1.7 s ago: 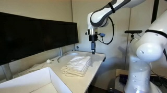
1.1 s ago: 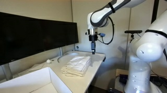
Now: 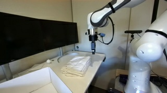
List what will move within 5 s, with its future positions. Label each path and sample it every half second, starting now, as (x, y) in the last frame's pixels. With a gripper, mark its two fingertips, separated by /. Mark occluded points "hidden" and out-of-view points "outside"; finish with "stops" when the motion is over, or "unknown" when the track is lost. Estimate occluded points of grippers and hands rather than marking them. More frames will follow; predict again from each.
gripper: (94, 52)/(94, 54) (94, 52)/(94, 54) (94, 52)/(94, 54) (94, 52)/(94, 54) (94, 52)/(93, 54) (92, 53)/(89, 54) (89, 54)/(84, 53) (89, 55)/(83, 52) (91, 55)/(85, 51) (92, 55)/(86, 51) (92, 57)/(87, 52)

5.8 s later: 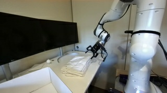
white folded cloth: (79, 63) (79, 63) (79, 63) (79, 63) (79, 63) (79, 63) (78, 63) (78, 62) (78, 61) (78, 60) (77, 57)
gripper: (91, 59)/(86, 54) (91, 59)/(85, 54) (88, 57)/(83, 52) (88, 58)/(83, 54) (90, 60)/(84, 55) (88, 60)/(83, 55) (86, 60)/(83, 58) (85, 60)/(84, 59) (85, 59)/(84, 59) (83, 54)/(82, 54) (81, 47)/(80, 47)

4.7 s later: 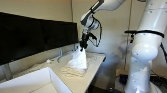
white folded cloth: (78, 60) (76, 55) (74, 50) (66, 48) (57, 45) (46, 44) (33, 43) (28, 43) (21, 53) hidden hidden
gripper: (82, 52)/(81, 52) (80, 45)/(79, 45) (76, 40)/(75, 40) (70, 34)/(70, 34) (61, 30)/(60, 30) (49, 29)/(49, 29) (36, 26)/(36, 26) (35, 27)/(36, 27) (32, 31)/(33, 31) outside outside

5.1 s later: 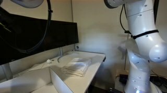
white folded cloth: hidden hidden (20, 79) (17, 81) (13, 86) (9, 90) (16, 89) (23, 88) (30, 88) (26, 90) (25, 90)
gripper: outside outside (13, 67)/(9, 68) (20, 62)/(17, 62) outside outside (22, 87)/(19, 87) (29, 85)/(27, 86) (33, 86)/(30, 87) (39, 84)/(33, 85) (42, 78)/(30, 79)

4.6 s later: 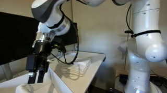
gripper: (40, 83)/(32, 84) (42, 77)/(30, 78) (39, 66)/(30, 69) (40, 51)/(33, 53) (57, 36)/(56, 37) (70, 28)/(70, 27) (76, 29)/(75, 29) (79, 39)/(76, 40) (83, 47)/(80, 49) (83, 48)/(80, 50) (83, 48)/(80, 50)

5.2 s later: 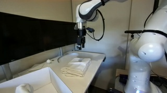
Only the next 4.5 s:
gripper: (83, 48)/(80, 50) (83, 48)/(80, 50) (75, 50)/(73, 53) (60, 56)/(58, 60) (38, 71)/(32, 77) (26, 81)/(9, 92) (25, 80)/outside (38, 80)/outside (46, 84)/outside (36, 86)/outside

